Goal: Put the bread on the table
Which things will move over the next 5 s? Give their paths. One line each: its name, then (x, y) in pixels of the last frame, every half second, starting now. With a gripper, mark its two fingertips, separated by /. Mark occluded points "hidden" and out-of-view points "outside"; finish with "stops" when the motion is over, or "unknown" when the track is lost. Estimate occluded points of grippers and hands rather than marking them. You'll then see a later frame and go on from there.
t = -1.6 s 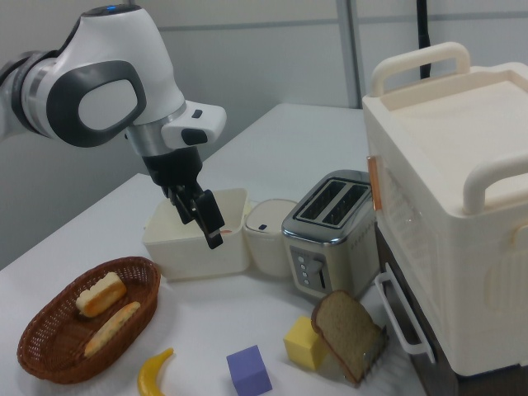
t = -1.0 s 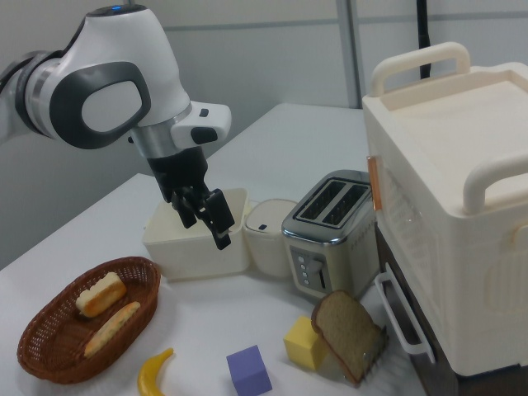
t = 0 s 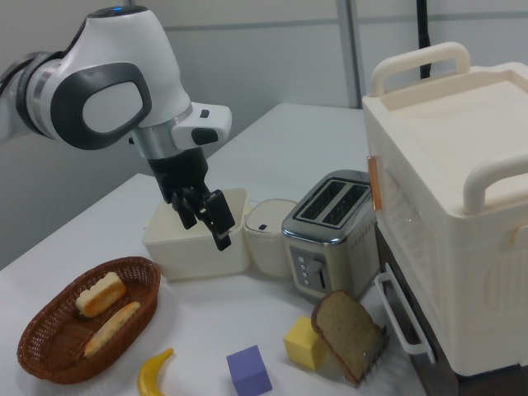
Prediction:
gripper: (225, 247)/(194, 228) (225, 247)/(194, 228) (225, 247)/(194, 228) (224, 249)/(194, 230) (213, 256)/(182, 238) (179, 251)/(148, 238) (109, 253)/(81, 243) (100, 278)/(79, 263) (99, 299)/(85, 281) (100, 293)/(86, 273) (110, 300)/(97, 280)

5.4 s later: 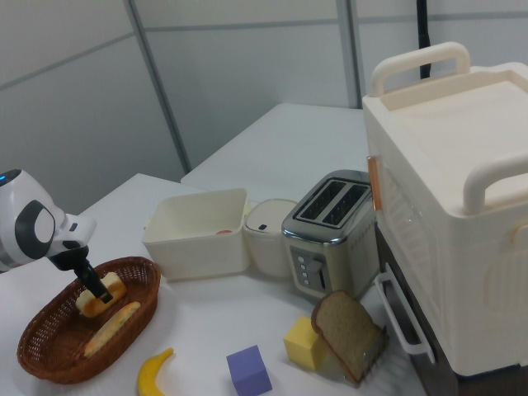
short golden bread roll: (101, 295) (103, 296) (107, 293) (116, 282) (124, 272) (158, 259) (190, 248) (185, 272) (180, 297) (177, 312) (178, 312)
gripper: (109, 299)/(96, 280) (113, 303)/(99, 285) (113, 296)/(108, 289) (114, 294)/(113, 292) (132, 270)/(130, 268) (147, 236)/(146, 234) (197, 245)/(195, 243) (217, 280)/(216, 278) (217, 281)/(205, 265) (207, 237)/(191, 216) (212, 227)/(188, 204)

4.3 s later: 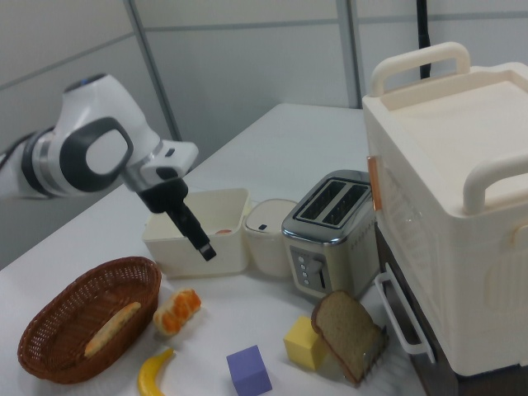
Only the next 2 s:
gripper: (212, 257)/(197, 237) (207, 226)/(186, 202) (223, 236)/(196, 213) (225, 243)/(197, 220) (225, 246)/(197, 224)

